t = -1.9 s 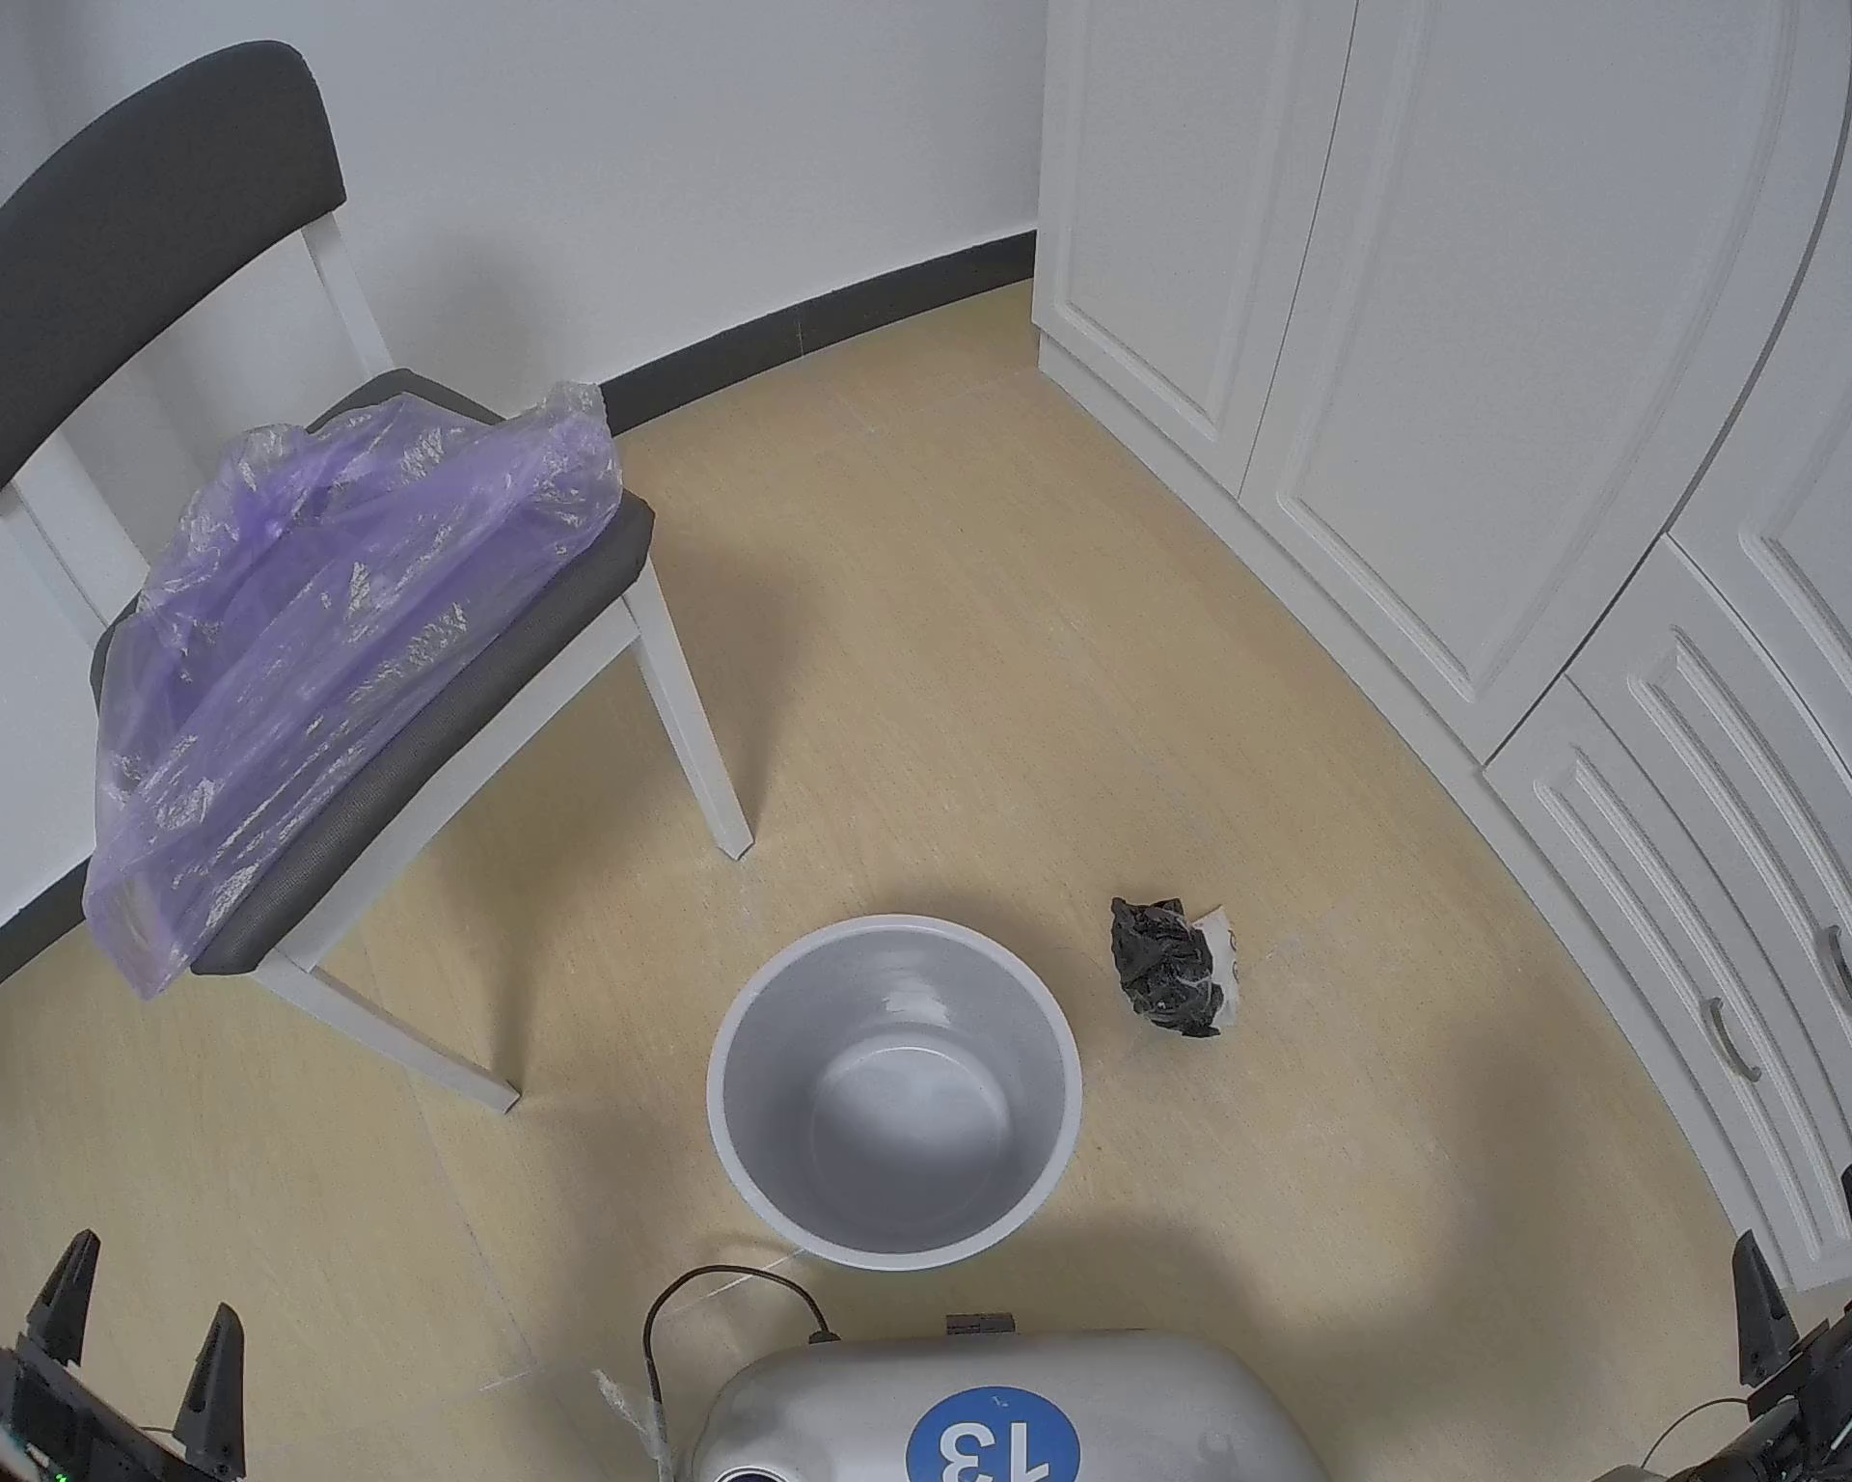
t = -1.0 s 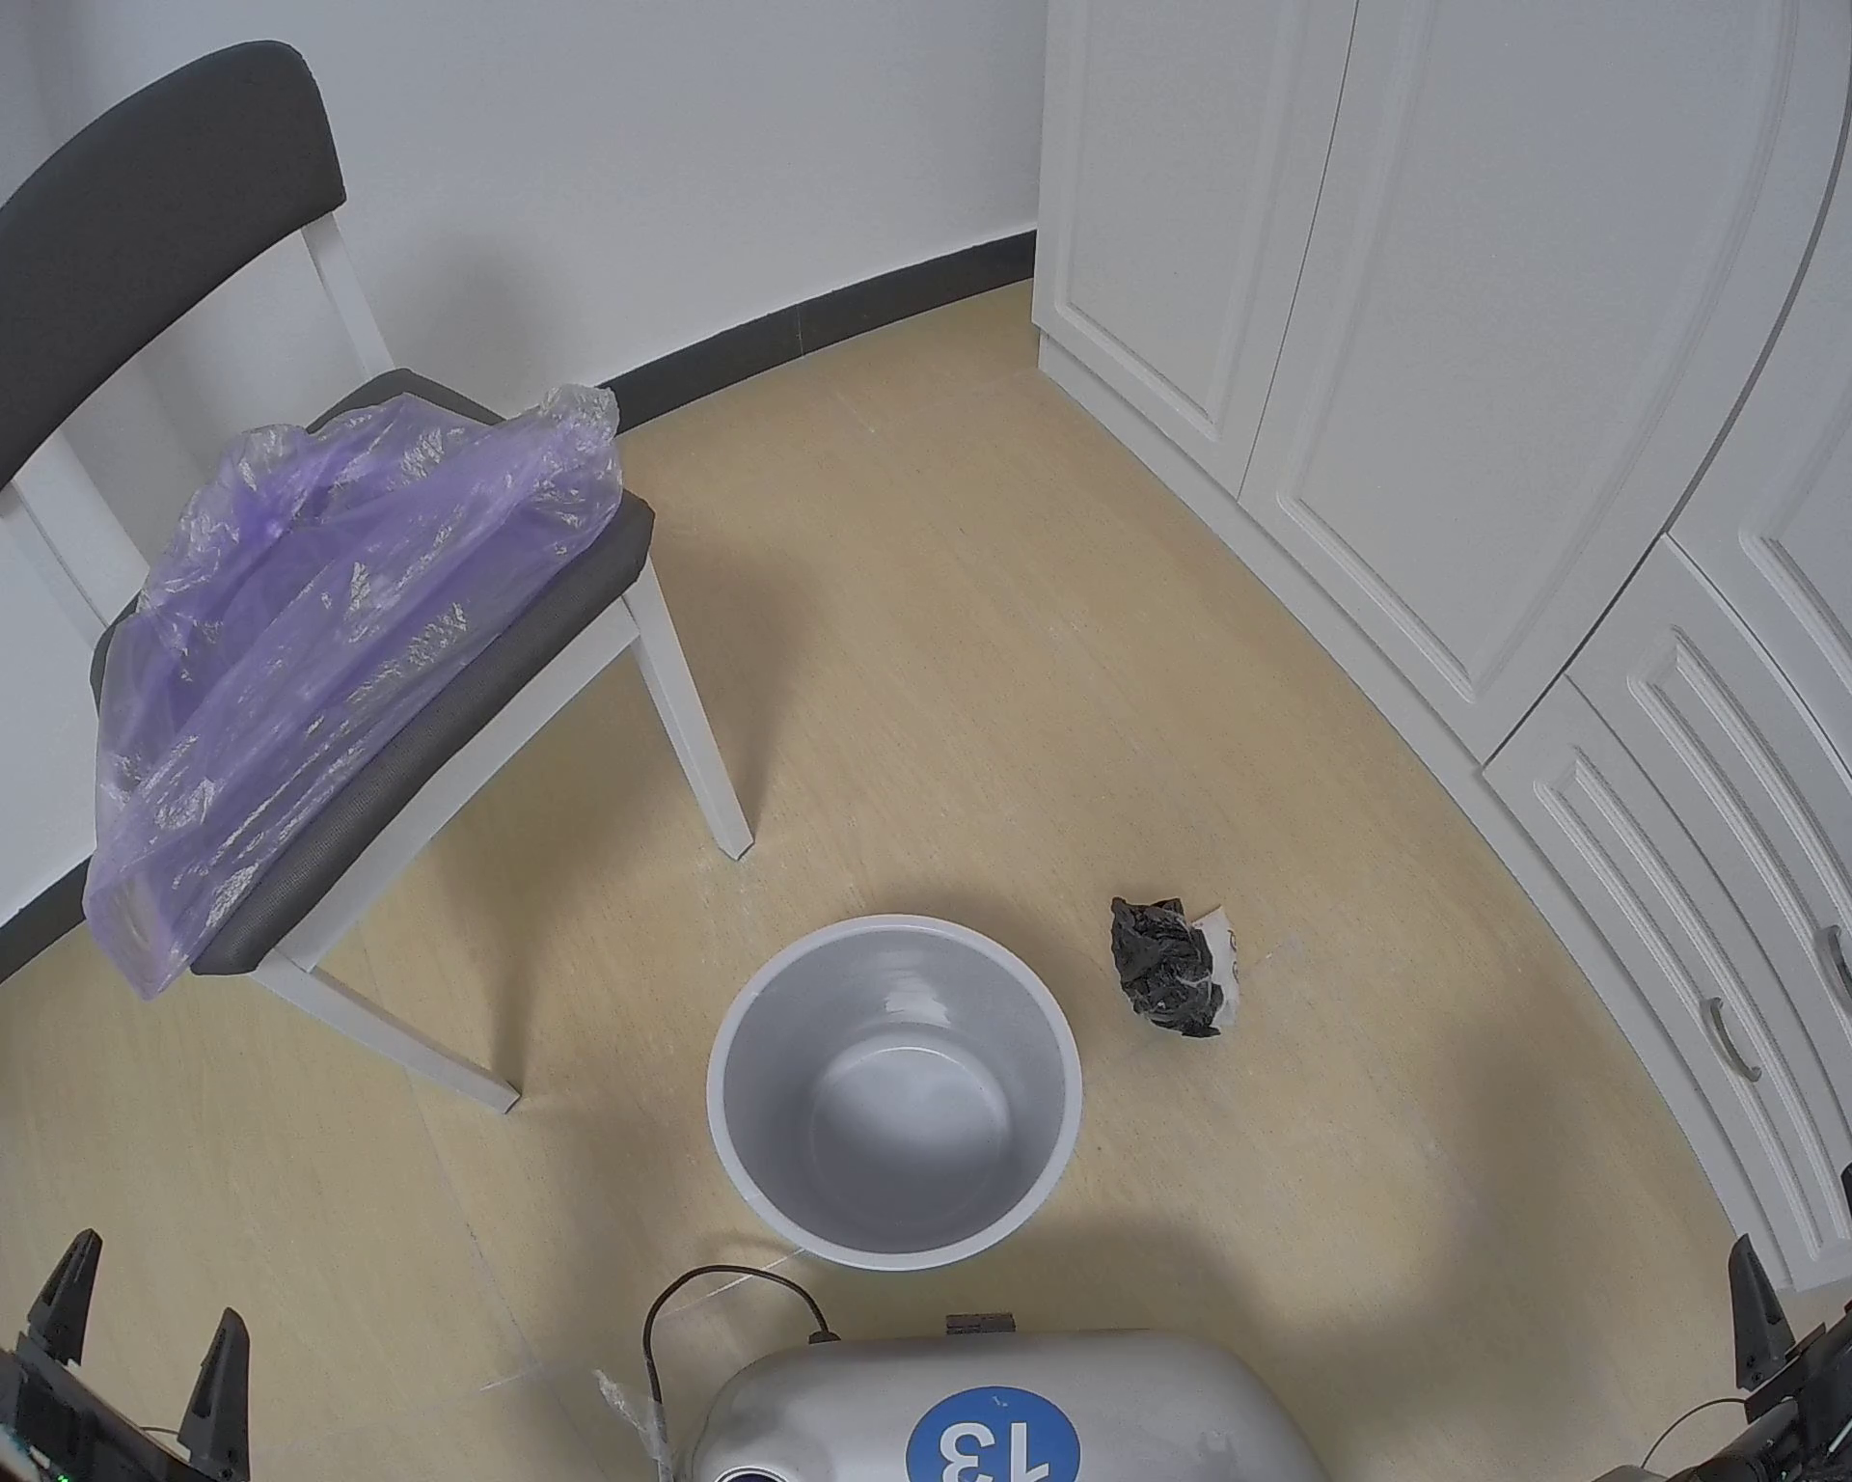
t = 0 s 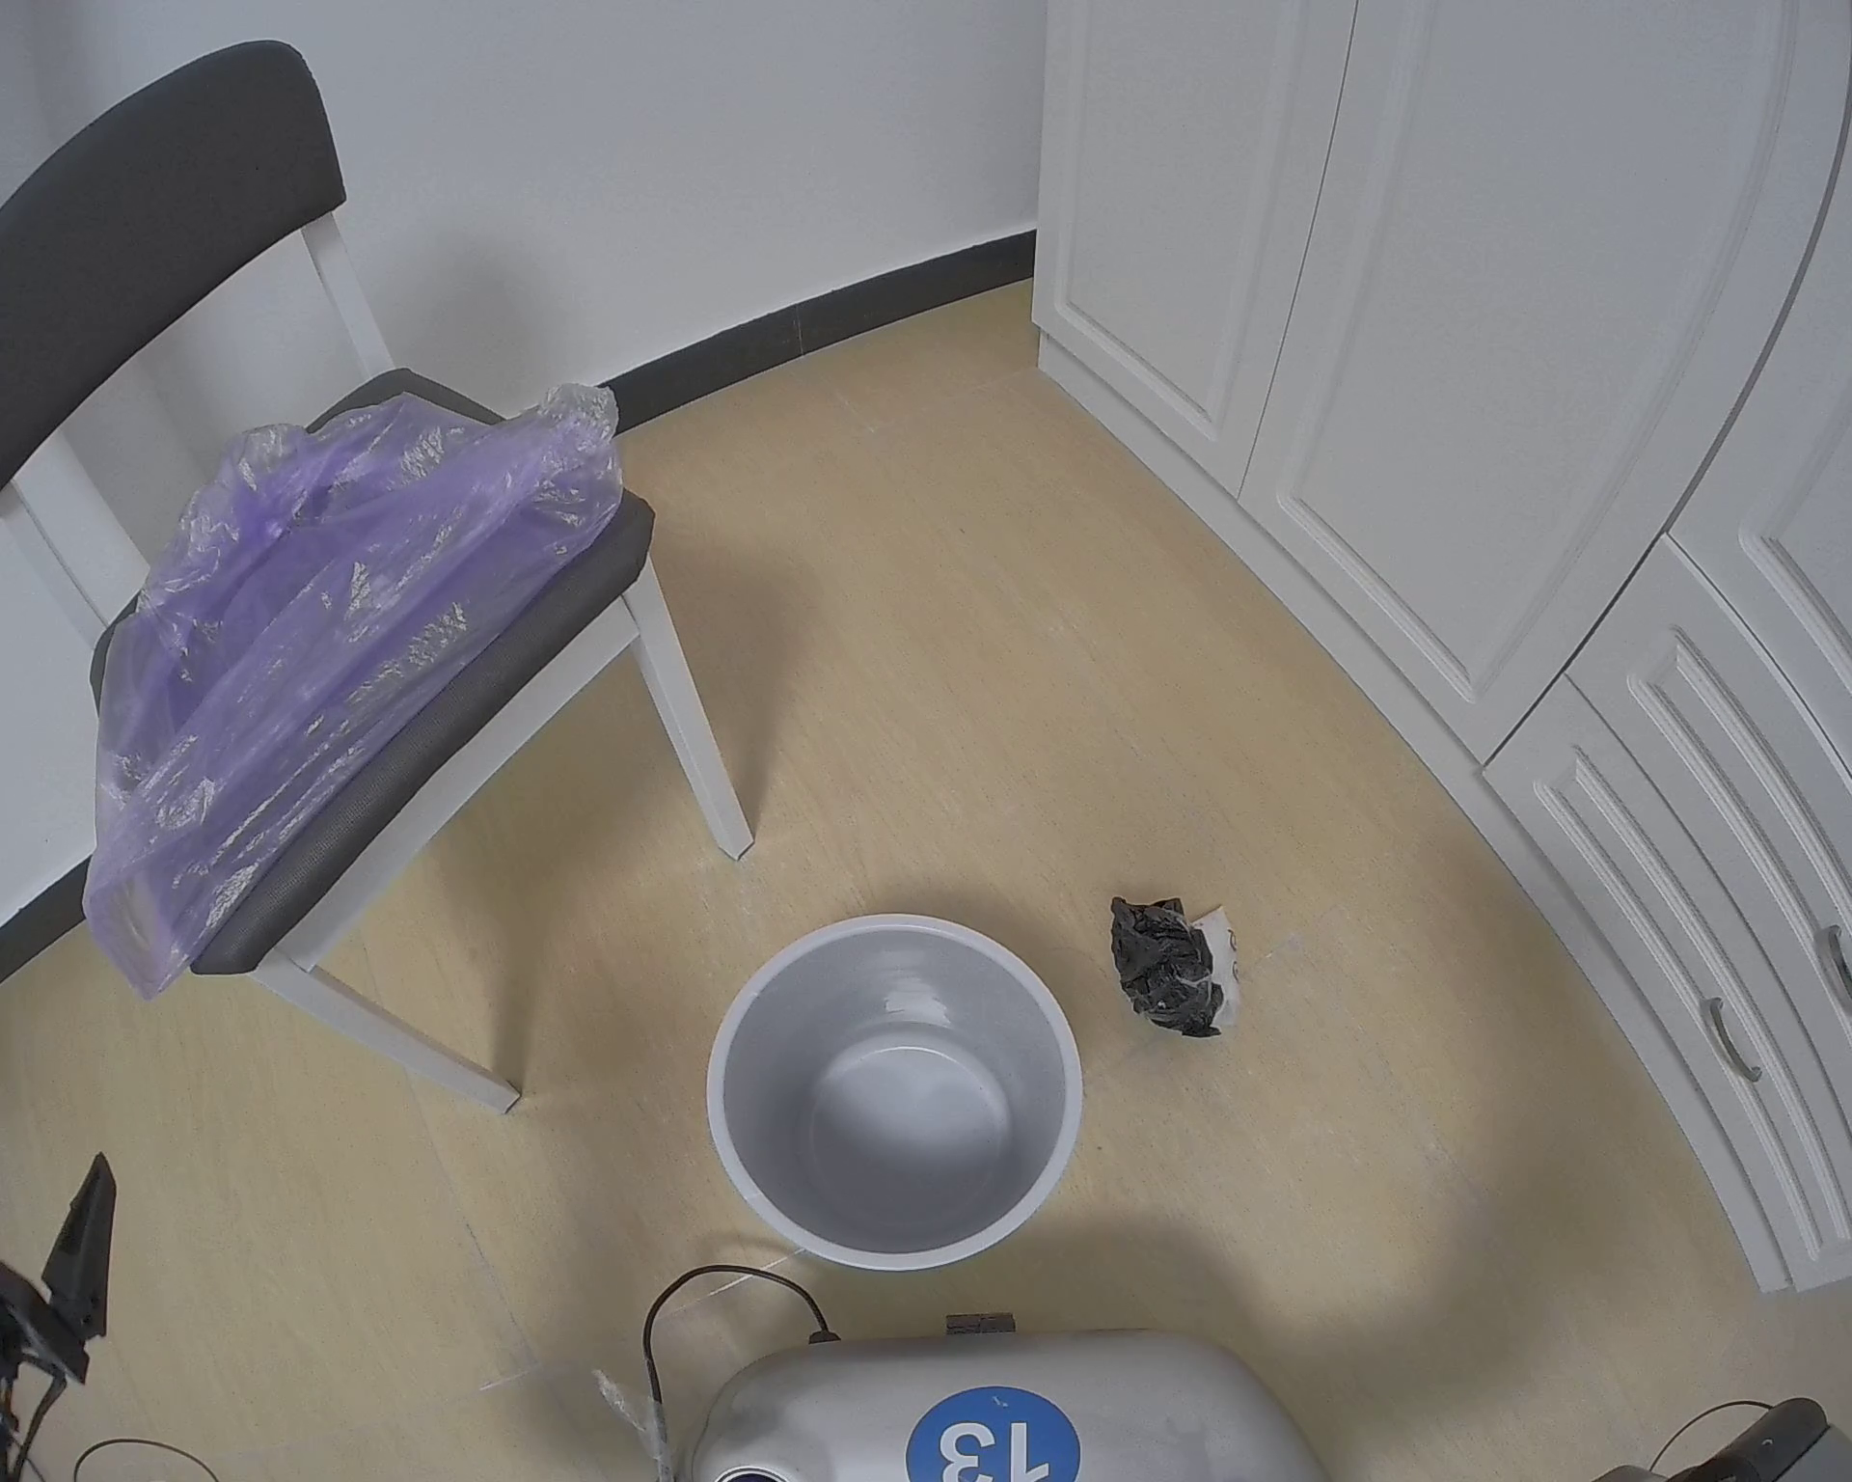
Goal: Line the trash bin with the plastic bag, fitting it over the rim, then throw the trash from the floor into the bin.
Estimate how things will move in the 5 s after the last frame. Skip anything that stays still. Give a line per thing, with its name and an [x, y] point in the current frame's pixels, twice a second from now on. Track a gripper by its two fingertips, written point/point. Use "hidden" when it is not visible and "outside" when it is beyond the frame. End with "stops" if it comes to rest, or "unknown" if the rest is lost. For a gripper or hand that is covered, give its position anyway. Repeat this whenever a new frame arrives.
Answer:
purple plastic bag: [327, 648] [327, 648] [327, 648] [327, 648] [326, 647] [324, 646] [322, 634] [365, 578] [393, 525] [430, 503] [493, 524]
robot's left gripper: outside/[115, 1165] outside/[113, 1070] outside/[126, 1043] [20, 905]/[147, 963] [24, 888]/[144, 940] [56, 888]/[108, 909] [78, 874]/[84, 877] [91, 646]/[97, 648] [140, 443]/[147, 445] [226, 243]/[233, 245] [277, 158]/[285, 158]
robot's right gripper: outside [1789, 684]/outside [1775, 669]/[1850, 666] [1787, 653]/outside [1799, 644]/outside [1806, 645]/outside [1809, 637]/outside [1754, 536]/[1795, 580] [1562, 736]/[1606, 727] [1295, 942]/[1385, 902] [1150, 1056]/[1269, 999]

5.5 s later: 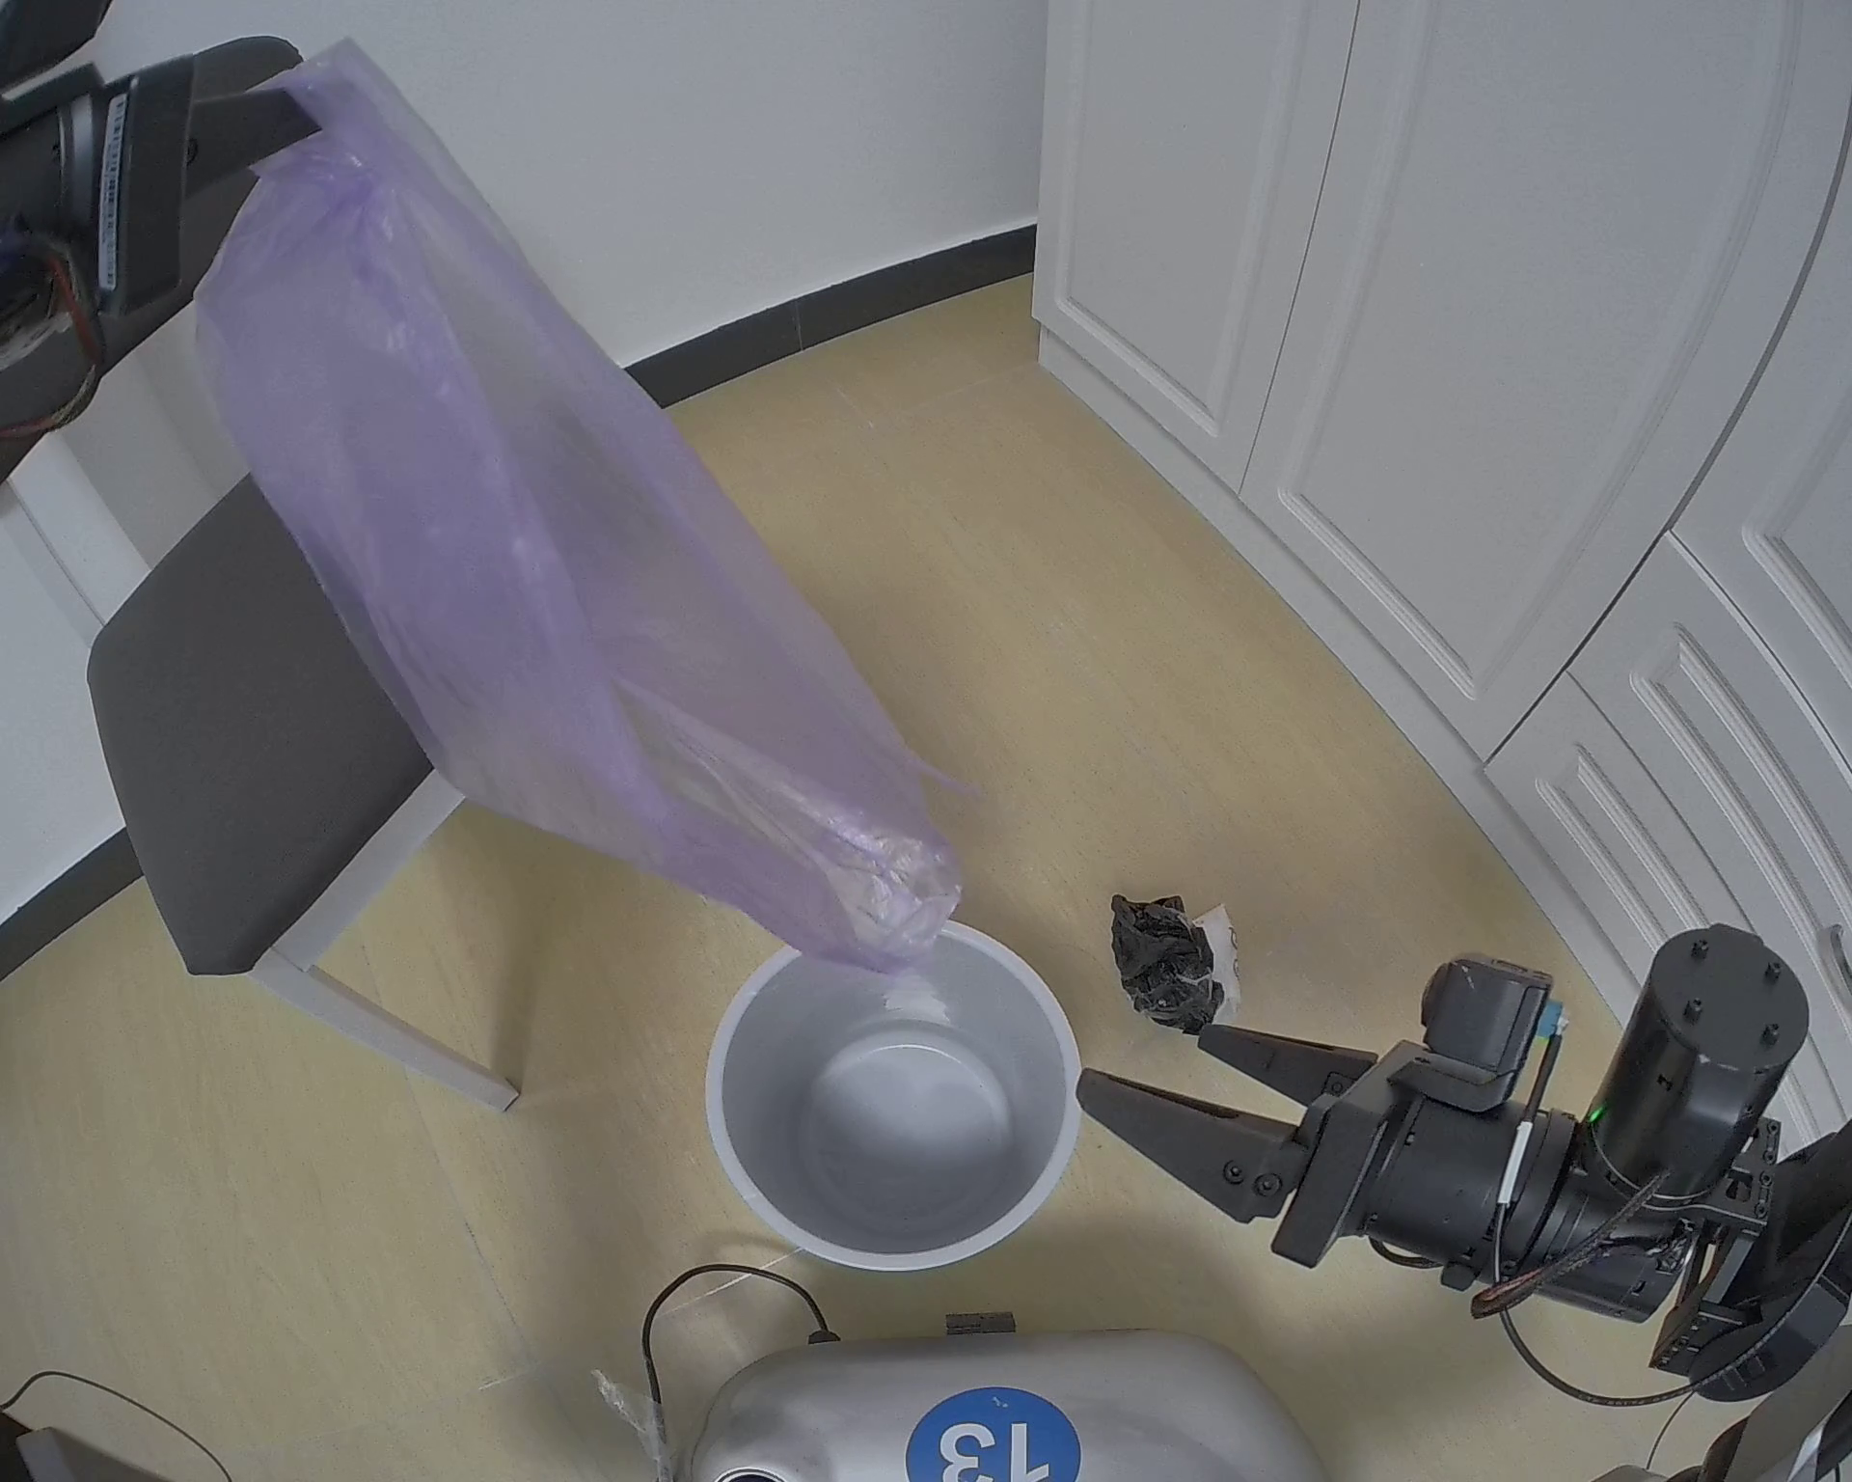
purple plastic bag: [556, 544] [616, 605] [628, 585] [634, 599] [642, 602] [657, 599] [663, 596] [677, 622] [762, 748] [829, 848] [908, 920]
robot's left gripper: [359, 95]/[368, 94] [397, 104]/[408, 103] [413, 85]/[424, 84] [426, 108]/[438, 107] [446, 94]/[458, 93] [502, 91]/[514, 90] [483, 101]/[495, 101] [456, 162]/[468, 162] [377, 512]/[384, 521] [388, 724]/[393, 734] [507, 867]/[513, 876]
robot's right gripper: [1088, 1090]/[1204, 1047] [1044, 1100]/[1168, 1062] [982, 1063]/[1101, 1063] [944, 1018]/[1056, 1055] [920, 1032]/[1031, 1069] [861, 1064]/[979, 1091] [881, 1045]/[987, 1068] [1019, 961]/[1024, 962] [1192, 911]/[1198, 910] [1274, 952]/[1280, 950] [1274, 907]/[1280, 903]

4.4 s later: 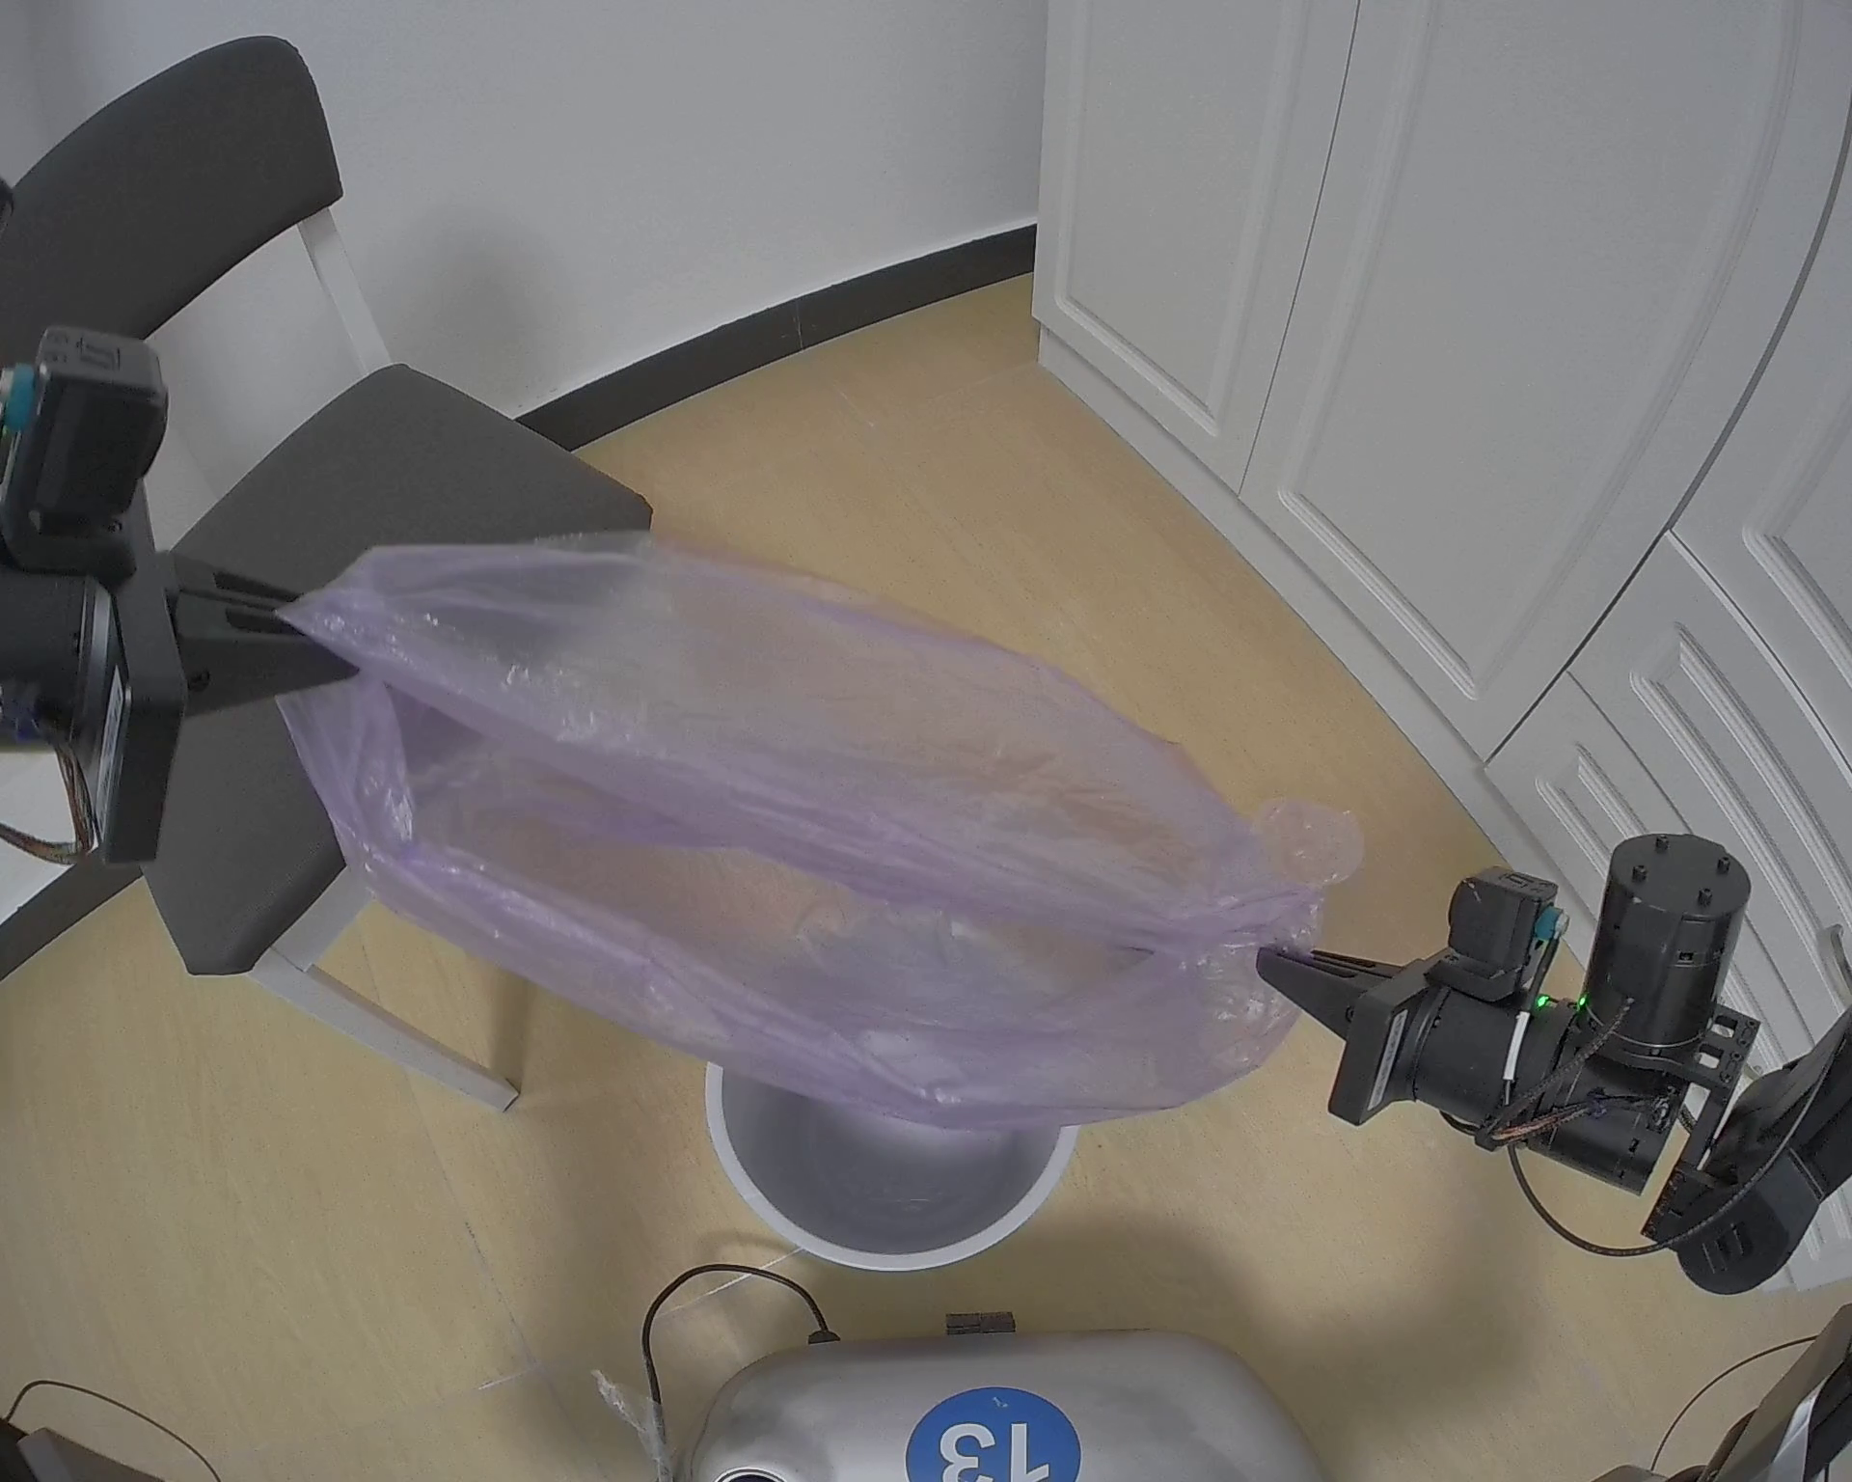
purple plastic bag: [813, 834] [892, 906] [971, 978] [961, 1048] [937, 1109] [941, 1107] [943, 1085] [945, 1124] [937, 1148] [950, 1128] [953, 1102]
robot's left gripper: [368, 676]/[373, 687] [480, 816]/[487, 825] [699, 913]/[706, 924] [769, 938]/[777, 948] [789, 970]/[798, 980] [809, 931]/[817, 938] [834, 974]/[842, 980] [850, 1019]/[857, 1025] [862, 1025]/[870, 1030] [868, 1001]/[876, 1005] [842, 970]/[849, 972]
robot's right gripper: [1269, 956]/[1275, 954] [1285, 935]/[1291, 932] [1178, 756]/[1185, 751] [1078, 887]/[1086, 882] [1047, 972]/[1055, 967] [1011, 917]/[1019, 914] [988, 939]/[995, 936] [965, 1008]/[972, 1005] [951, 1038]/[958, 1034] [984, 1011]/[991, 1009] [989, 990]/[995, 988]

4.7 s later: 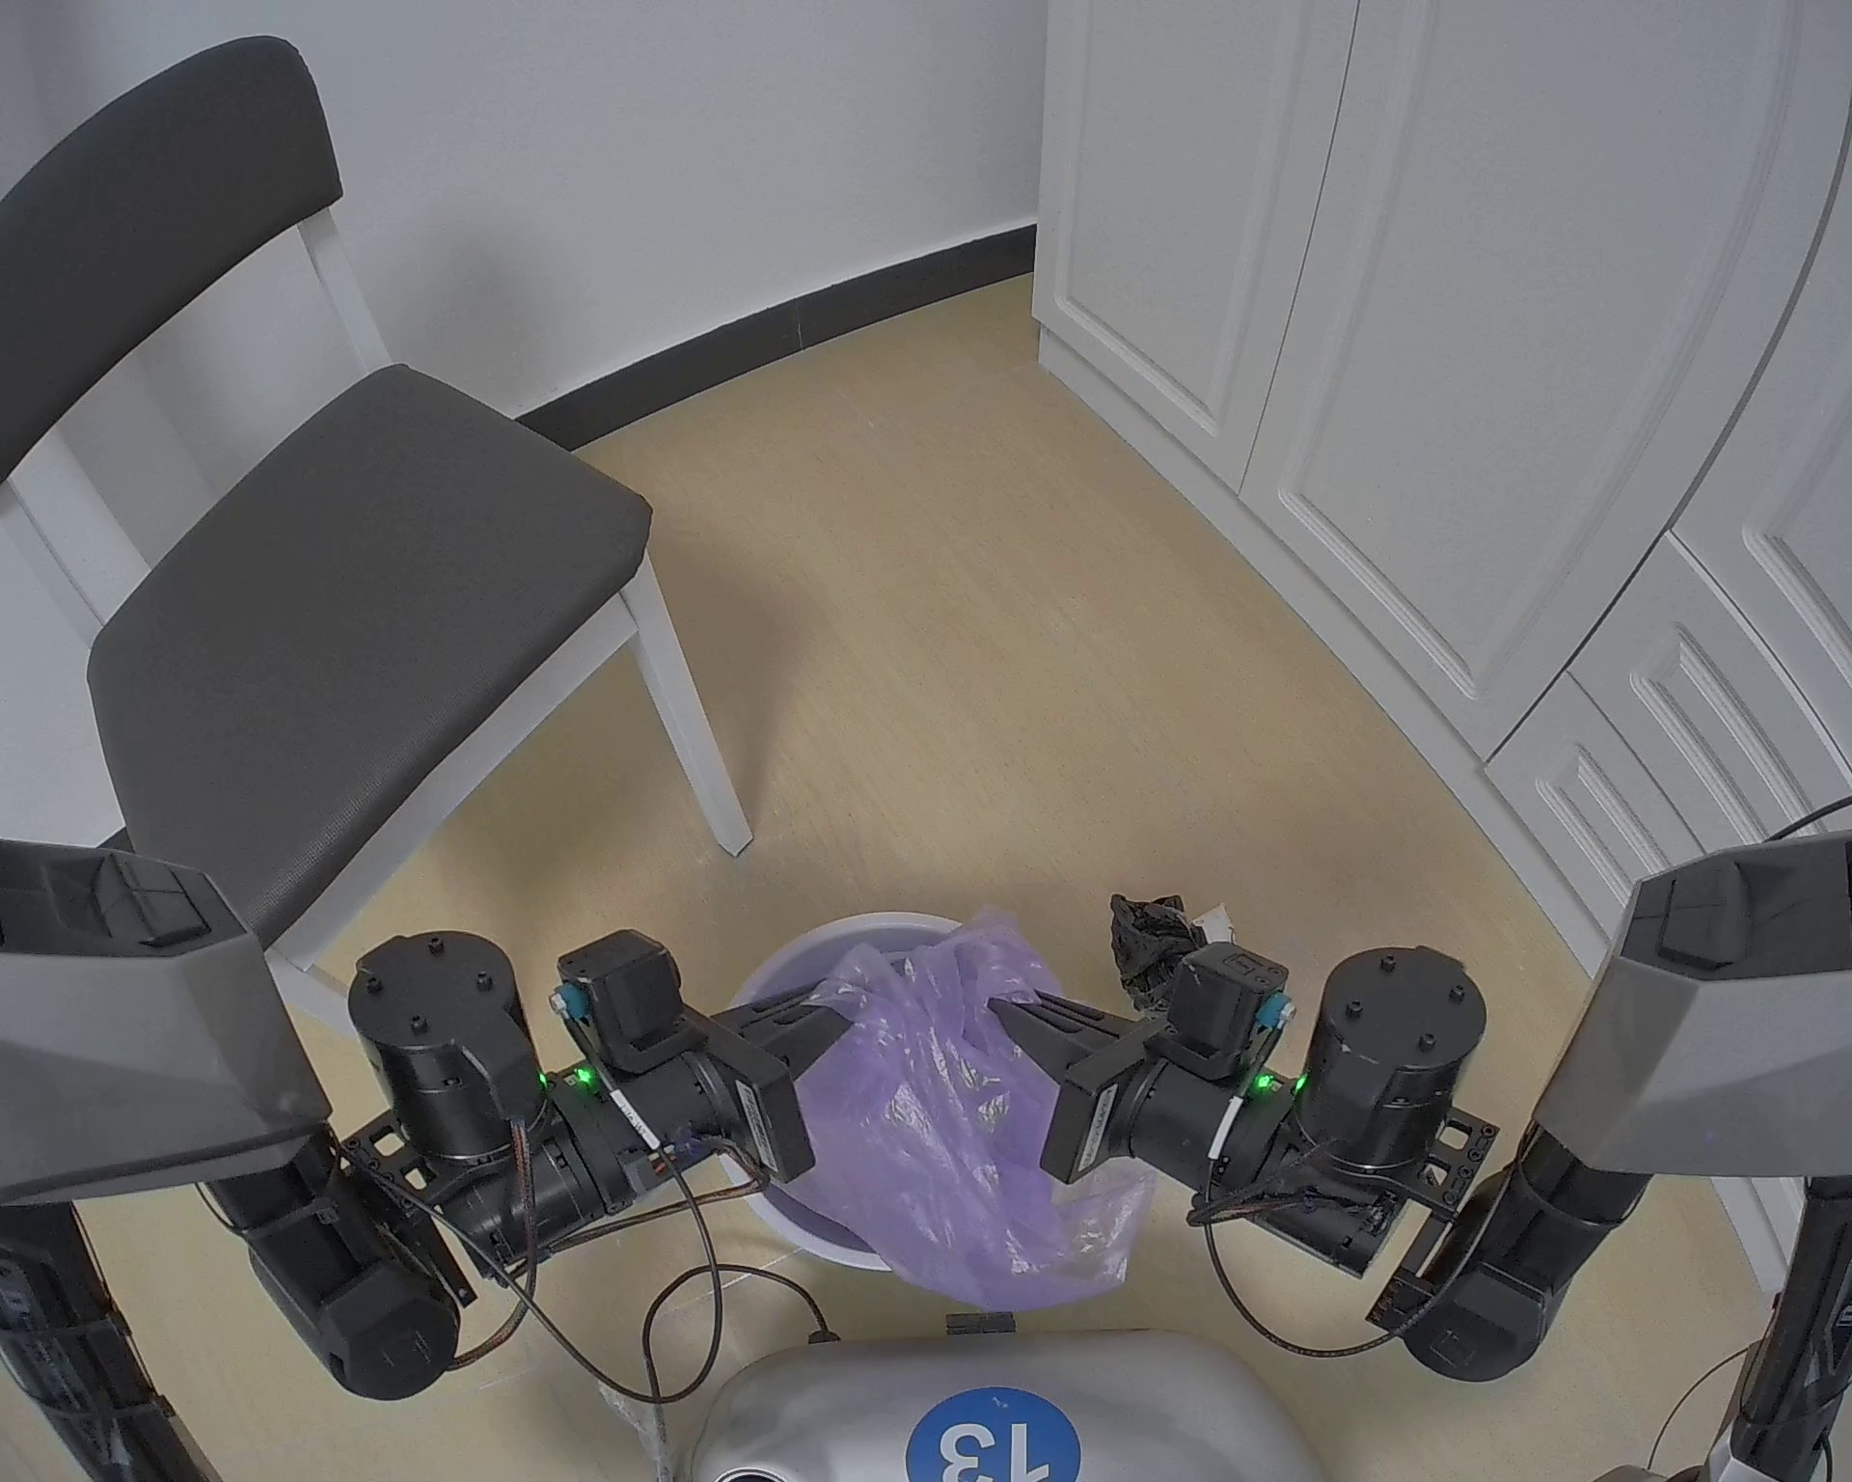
purple plastic bag: [958, 1114] [949, 1094] [940, 1074] [940, 1072] [953, 1097] [958, 1120] [949, 1111] [897, 1080] [905, 1102] [928, 1140] [935, 1162]
robot's left gripper: [860, 992]/[866, 995] [829, 938]/[835, 940] [770, 876]/[776, 876] [785, 870]/[791, 870] [870, 858]/[875, 857] [846, 926]/[852, 925] [773, 915]/[777, 914] [660, 923]/[664, 924] [637, 960]/[642, 962] [650, 1060]/[655, 1063] [637, 1076]/[642, 1079]
robot's right gripper: [991, 998]/[998, 995] [995, 972]/[1002, 970] [1093, 952]/[1099, 950] [1137, 1032]/[1143, 1028] [1158, 1080]/[1163, 1076] [1170, 1073]/[1175, 1068] [1143, 1063]/[1148, 1059] [1119, 1007]/[1125, 1005] [1179, 1039]/[1185, 1037] [1197, 1071]/[1203, 1068] [1234, 1108]/[1240, 1104]

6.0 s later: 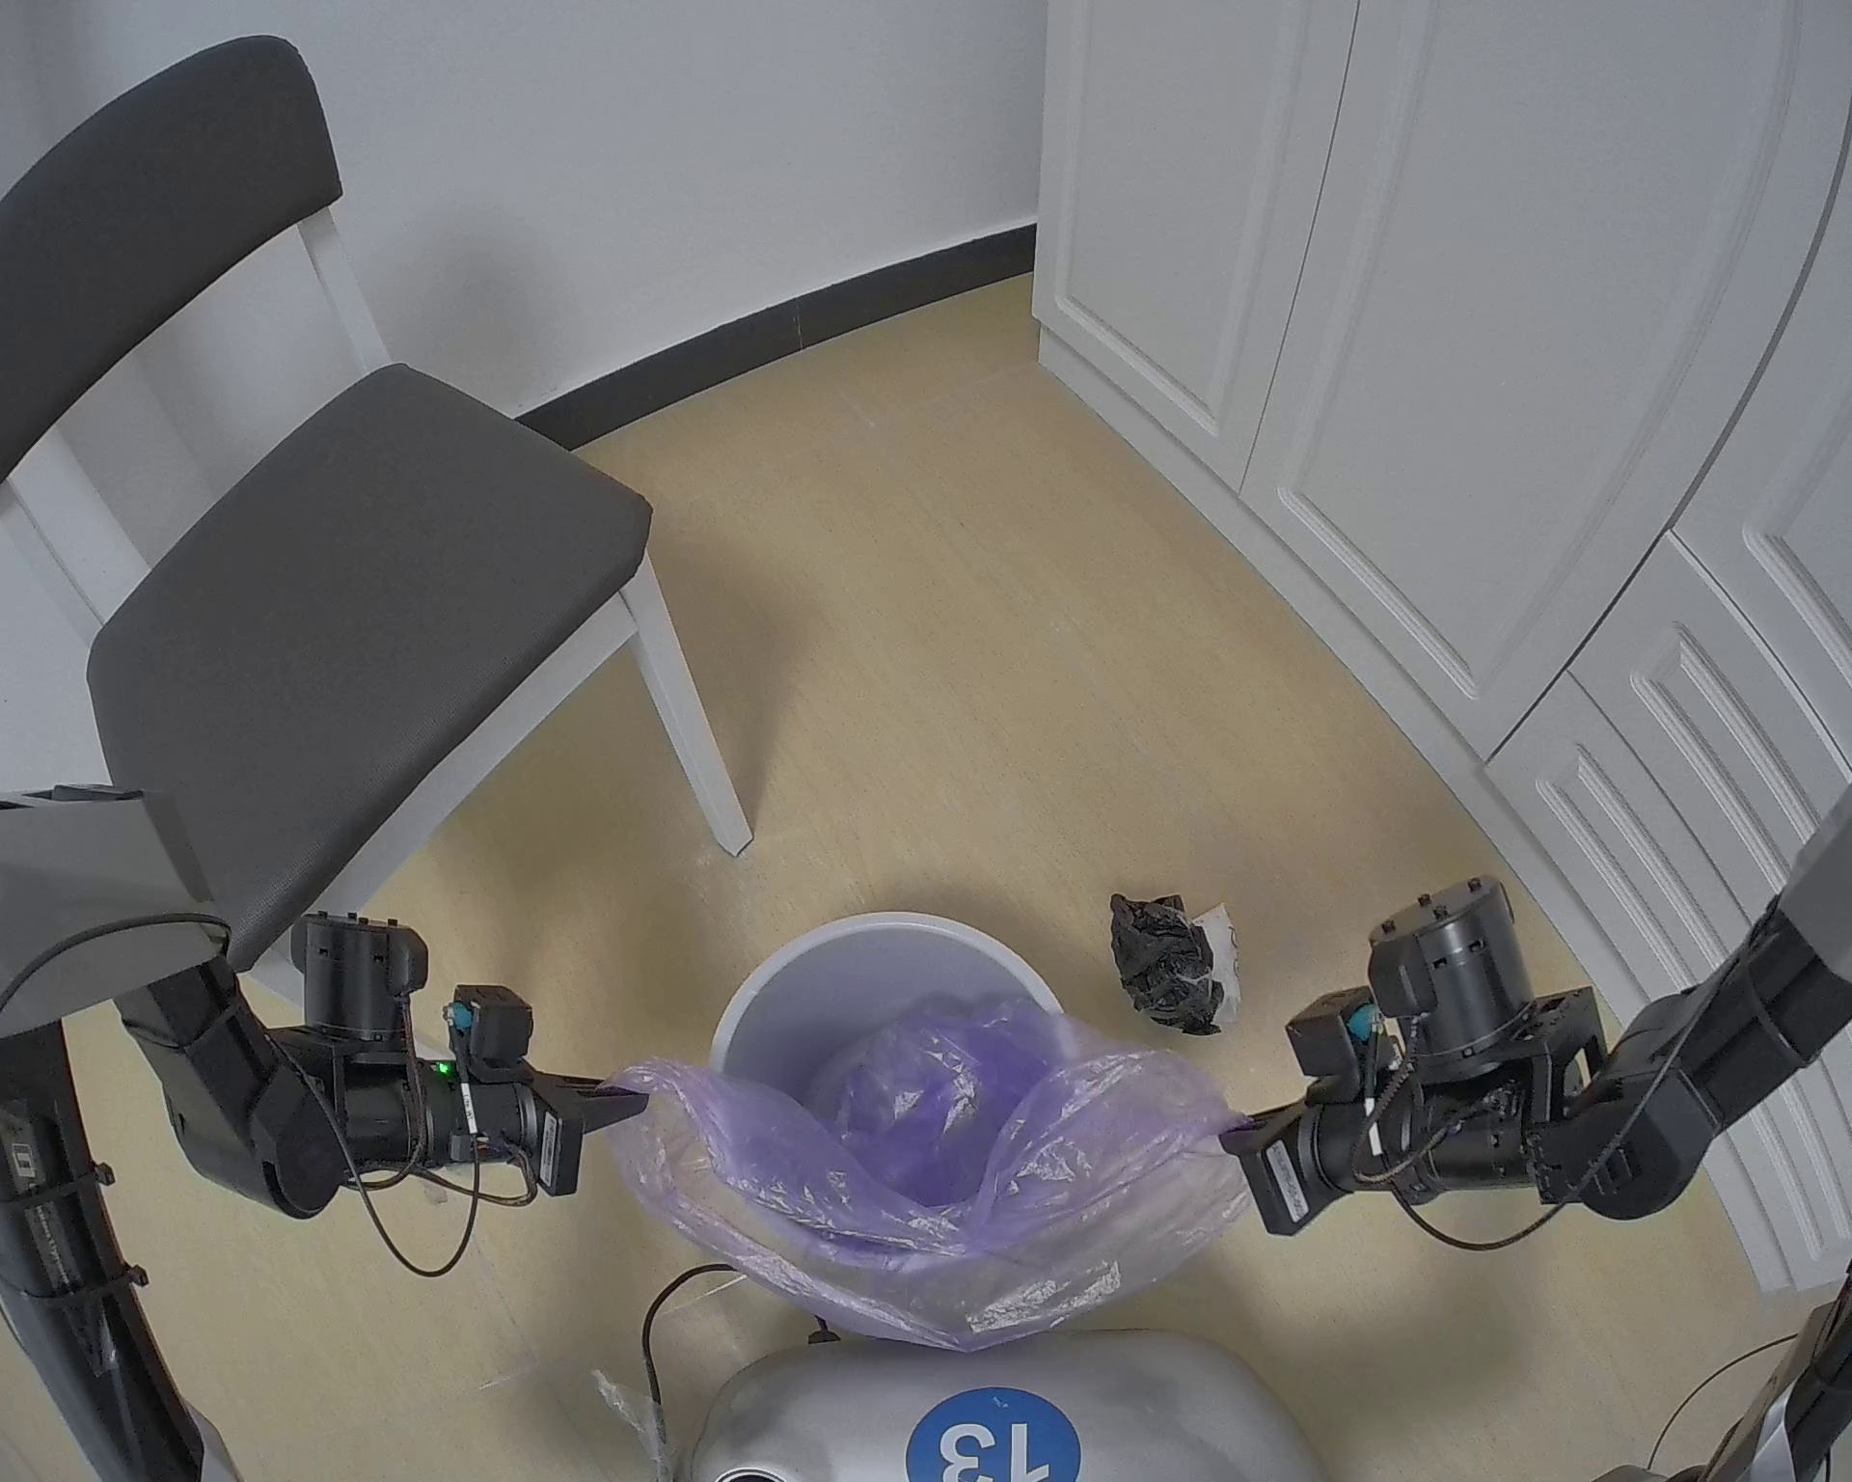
robot's left gripper: [642, 1096]/[646, 1100] [631, 992]/[636, 994] [636, 1027]/[640, 1030] [653, 1090]/[658, 1094] [662, 1045]/[667, 1049] [655, 1042]/[659, 1046] [662, 1044]/[666, 1048] [677, 1054]/[681, 1058] [665, 1053]/[670, 1058] [602, 1033]/[688, 1105] [595, 1050]/[681, 1121]
robot's right gripper: [1218, 1126]/[1224, 1123] [1198, 1105]/[1204, 1101] [1269, 1174]/[1274, 1168] [1250, 1210]/[1255, 1204] [1234, 1157]/[1239, 1151] [1231, 1233]/[1236, 1227] [1204, 1258]/[1236, 1209] [1249, 1248]/[1323, 1109] [1071, 1060]/[1180, 922] [859, 1216]/[956, 1064] [872, 1283]/[946, 1124]

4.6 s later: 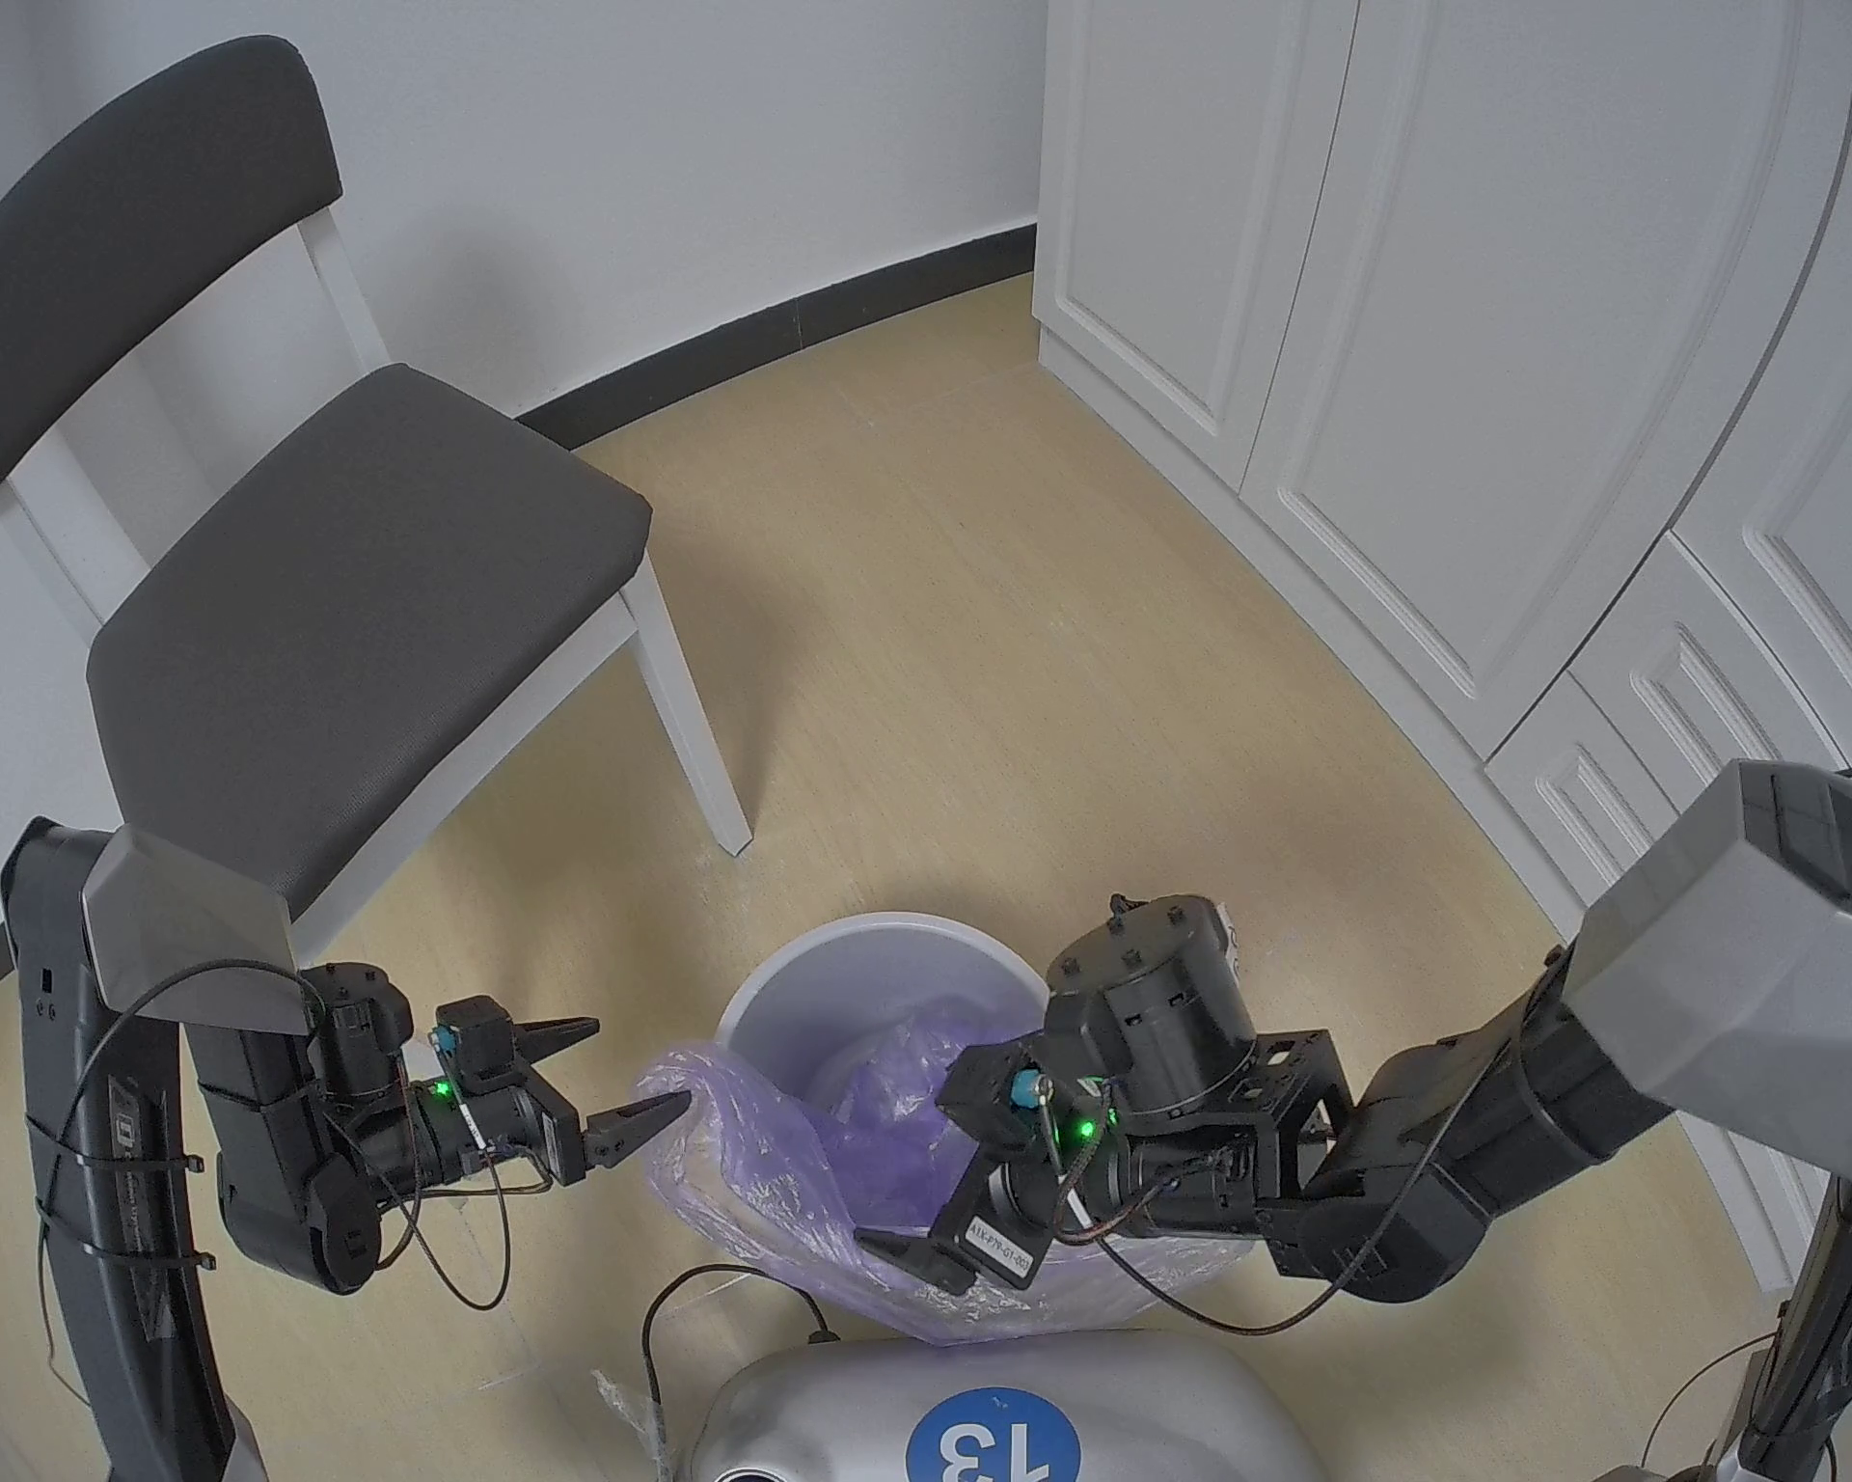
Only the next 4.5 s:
purple plastic bag: [937, 1181] [935, 1181] [935, 1180] [934, 1176] [926, 1153] [914, 1087] [913, 1080] [915, 1088] [887, 1086] [819, 1074]
robot's left gripper: [597, 1034]/[683, 1105] [595, 1051]/[681, 1122] [596, 1048]/[682, 1120] [592, 1041]/[679, 1116] [594, 1034]/[681, 1111] [598, 1011]/[686, 1090] [594, 999]/[683, 1079] [597, 999]/[686, 1080] [617, 964]/[709, 1047] [618, 978]/[710, 1059]
robot's right gripper: [867, 1246]/[955, 1090] [861, 1286]/[935, 1128] [855, 1306]/[916, 1168] [890, 1195]/[893, 1188] [917, 978]/[921, 971] [904, 821]/[909, 815] [899, 844]/[904, 839] [889, 879]/[922, 847] [883, 857]/[992, 759] [893, 903]/[1014, 808]

